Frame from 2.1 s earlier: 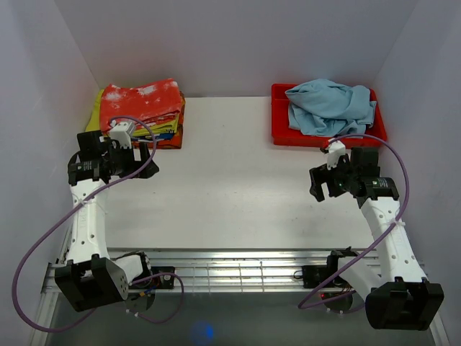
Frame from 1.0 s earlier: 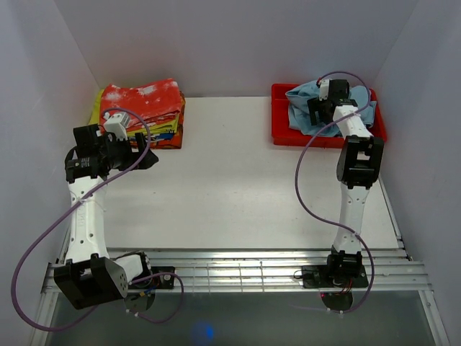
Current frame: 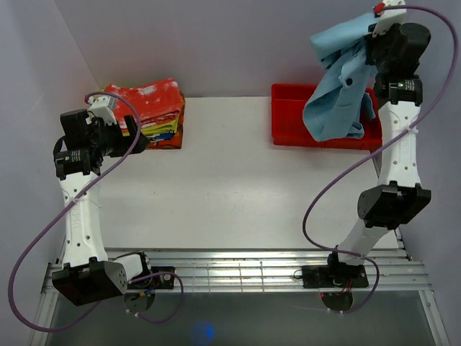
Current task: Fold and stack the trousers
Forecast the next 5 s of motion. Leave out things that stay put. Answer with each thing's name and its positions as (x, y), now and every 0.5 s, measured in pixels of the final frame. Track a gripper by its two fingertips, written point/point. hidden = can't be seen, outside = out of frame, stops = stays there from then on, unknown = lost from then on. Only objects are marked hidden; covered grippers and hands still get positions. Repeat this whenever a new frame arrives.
light blue trousers: (341, 82) (351, 88) (304, 135) (260, 175) (259, 176) (259, 176) (262, 182) (265, 187) (267, 189) (263, 183) (261, 186)
robot's left gripper: (126, 143)/(149, 140) (119, 140)/(144, 138) (122, 137)/(147, 138) (138, 144)/(158, 148) (173, 167)/(190, 172) (176, 173)/(193, 178) (182, 180)/(197, 181) (195, 171)/(208, 172) (212, 170)/(212, 170) (224, 111)/(236, 118) (187, 181)/(197, 187)
robot's right gripper: (370, 40)/(372, 39) outside (279, 107)/(280, 107) (237, 138)/(252, 131) (298, 145)/(316, 143) (301, 155)/(306, 156) (303, 133)/(304, 133) (306, 161)/(307, 161) (316, 168)/(316, 168) (316, 188)/(316, 188) (326, 189)/(326, 189)

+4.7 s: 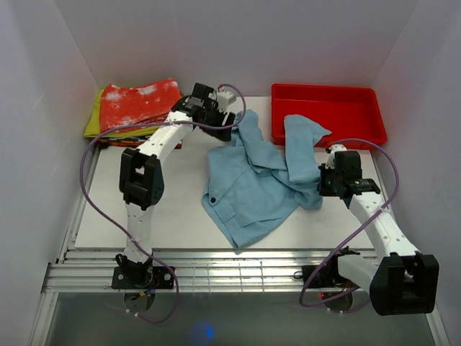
light blue trousers: (261, 182) (261, 188) (260, 191) (227, 183) (223, 182) (227, 181) (234, 184) (237, 187) (233, 188) stops
robot's left gripper: (217, 132)/(230, 139) (192, 192)/(201, 199) (200, 204)/(205, 207) (165, 181)/(165, 181) (141, 152)/(152, 158) (153, 179)/(162, 184) (156, 194)/(166, 197) (155, 195)/(164, 198) (151, 202)/(162, 206) (135, 209)/(135, 209) (109, 180)/(118, 183)
robot's right gripper: (319, 189)/(320, 189) (325, 191)/(325, 191) (319, 193)/(319, 193) (314, 193)/(322, 193) (308, 162)/(328, 160) (306, 155)/(316, 156) (337, 148)/(337, 148) (352, 153)/(366, 156) (362, 179)/(383, 173) (370, 196)/(389, 184) (364, 209)/(378, 200)

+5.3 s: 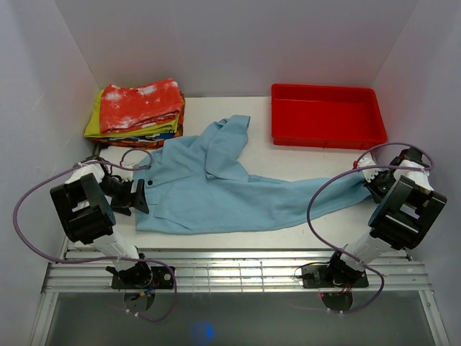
light blue trousers: (230, 189) (229, 189) (227, 190) (230, 200) (230, 200) (230, 200) (231, 200) (231, 200) (231, 200) (231, 200) (235, 196)
robot's left gripper: (132, 213)/(149, 212) (148, 217)/(148, 217) (114, 214)/(114, 214) (101, 209)/(105, 210) (111, 175)/(124, 179) (123, 200)/(135, 199) (123, 200)/(136, 200) (121, 202)/(126, 201) stops
robot's right gripper: (376, 201)/(376, 201) (377, 201)/(377, 201) (373, 213)/(374, 211) (377, 202)/(383, 189) (303, 163)/(311, 155) (232, 140)/(243, 131) (218, 130)/(234, 122) (232, 127)/(234, 126) (208, 141)/(220, 127) (198, 189)/(202, 181) (231, 158)/(231, 158)

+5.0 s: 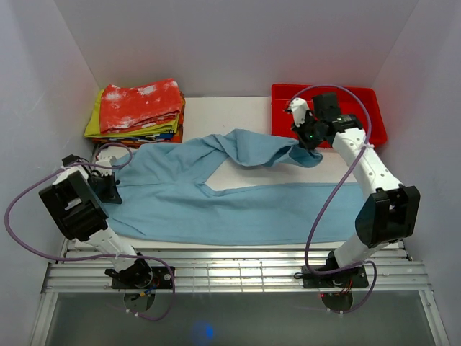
light blue trousers: (235, 196) (231, 201) (229, 206) (229, 206) (230, 205) (230, 203) (230, 203) (231, 203) (237, 203) (245, 203) (246, 203)
robot's left gripper: (120, 202)/(120, 202) (104, 203)/(104, 203) (102, 202)/(111, 203) (103, 191)/(113, 192) (105, 192)/(114, 192) (103, 190)/(113, 189) (103, 190)/(113, 189) (103, 192)/(115, 190) (101, 194)/(113, 192) (97, 177)/(109, 176) (139, 159)/(147, 160)
robot's right gripper: (300, 146)/(300, 146) (352, 161)/(352, 161) (354, 168)/(367, 157) (350, 192)/(364, 182) (357, 173)/(357, 173) (336, 152)/(349, 140) (352, 173)/(367, 169) (352, 176)/(353, 176) (382, 176)/(382, 176) (366, 186)/(379, 181) (336, 210)/(342, 206)

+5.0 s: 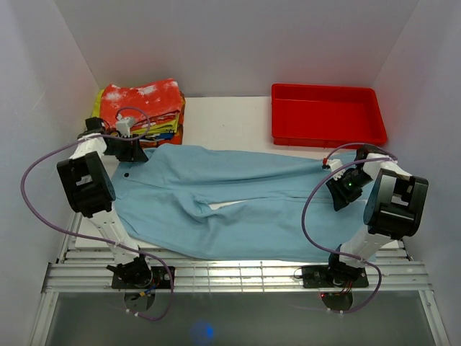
light blue trousers: (246, 203) (253, 205) (258, 208) (258, 208) (258, 208) (257, 207) stops
robot's left gripper: (139, 159)/(147, 160) (144, 189)/(146, 190) (132, 167)/(137, 168) (137, 179)/(142, 180) (139, 182)/(139, 182) (109, 156)/(114, 154) (110, 165)/(120, 159) (130, 169)/(139, 162) (133, 165)/(140, 158) (141, 163)/(144, 155) (113, 147)/(110, 138)
robot's right gripper: (336, 210)/(342, 206) (364, 196)/(367, 194) (357, 185)/(362, 183) (333, 177)/(338, 174) (325, 177)/(329, 174) (325, 177)/(329, 174) (324, 177)/(328, 174) (303, 177)/(307, 174) (294, 178)/(297, 174) stops

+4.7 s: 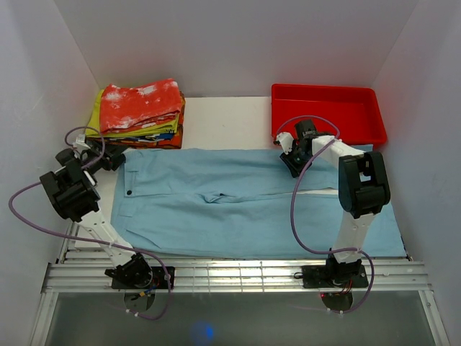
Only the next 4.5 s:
robot's left gripper: (127, 154)/(127, 146) (113, 150)/(114, 141) (126, 154)/(132, 151) (125, 165)/(132, 162) (133, 160)/(133, 160) (123, 150)/(123, 150) (108, 146)/(121, 142) (126, 188)/(138, 191) (130, 203)/(139, 205) (116, 157)/(127, 160)
robot's right gripper: (294, 177)/(298, 173) (293, 176)/(298, 172) (294, 179)/(299, 175) (294, 179)/(299, 175) (294, 179)/(298, 175) (295, 179)/(299, 175) (296, 185)/(309, 172) (333, 217)/(348, 203) (341, 210)/(349, 202) (332, 178)/(340, 169)

